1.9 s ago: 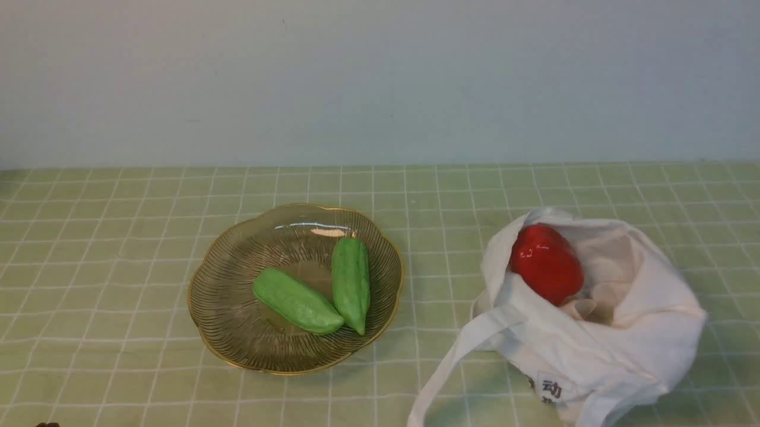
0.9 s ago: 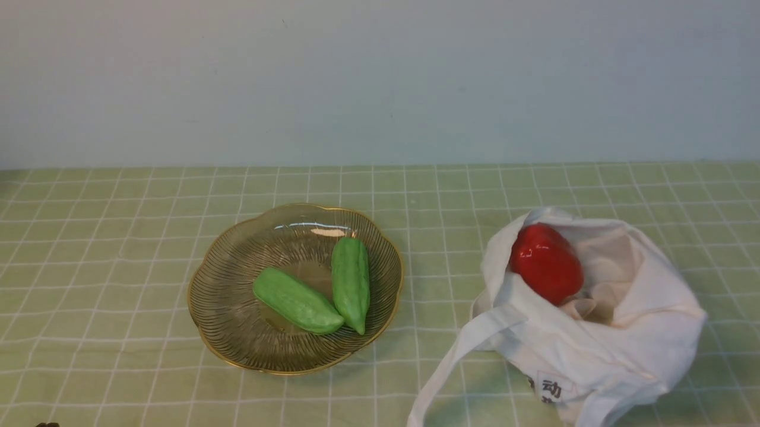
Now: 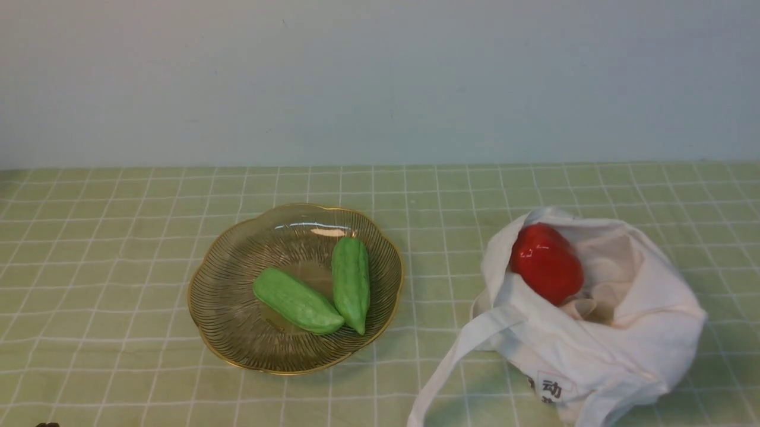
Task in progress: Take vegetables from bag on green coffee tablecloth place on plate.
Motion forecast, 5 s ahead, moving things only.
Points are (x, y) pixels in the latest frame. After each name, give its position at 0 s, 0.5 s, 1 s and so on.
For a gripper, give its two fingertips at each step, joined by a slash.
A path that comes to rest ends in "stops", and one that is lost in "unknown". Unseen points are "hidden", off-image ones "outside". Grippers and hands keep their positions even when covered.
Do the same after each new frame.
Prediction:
red bell pepper: (546, 264) (546, 264) (546, 264) (546, 264) (546, 264) (547, 266) (550, 268) (549, 266) (546, 264) (551, 258) (543, 222)
robot's right gripper: outside outside outside (661, 271)/(662, 270) (560, 253)/(597, 242) (515, 268)/(569, 245) (517, 265)/(570, 242) (552, 255)/(608, 228) (519, 264)/(571, 241) (527, 258)/(564, 240) (552, 200)/(598, 184)

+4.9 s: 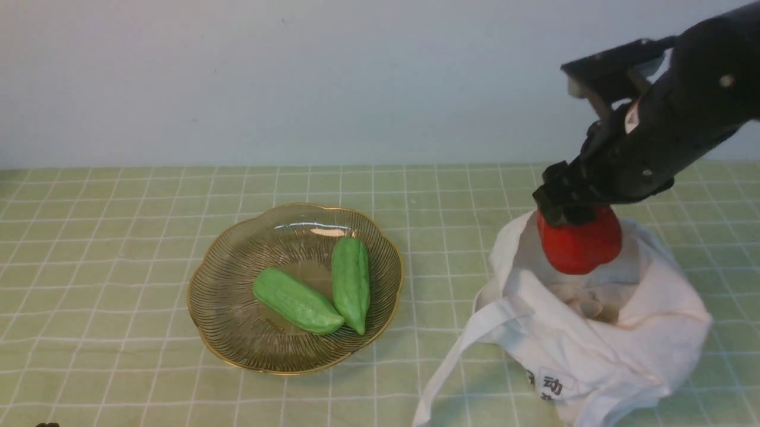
red bell pepper: (577, 230) (449, 199) (303, 257) (247, 278) (252, 274) (257, 270) stops
green gourd: (297, 301) (297, 301) (297, 301) (300, 299) (306, 295) (312, 290) stops
robot's right gripper: (554, 214)/(597, 196) (445, 181)/(482, 166) (255, 239)/(290, 221) (248, 284)/(282, 262) (262, 257)/(306, 229) outside outside outside outside outside outside

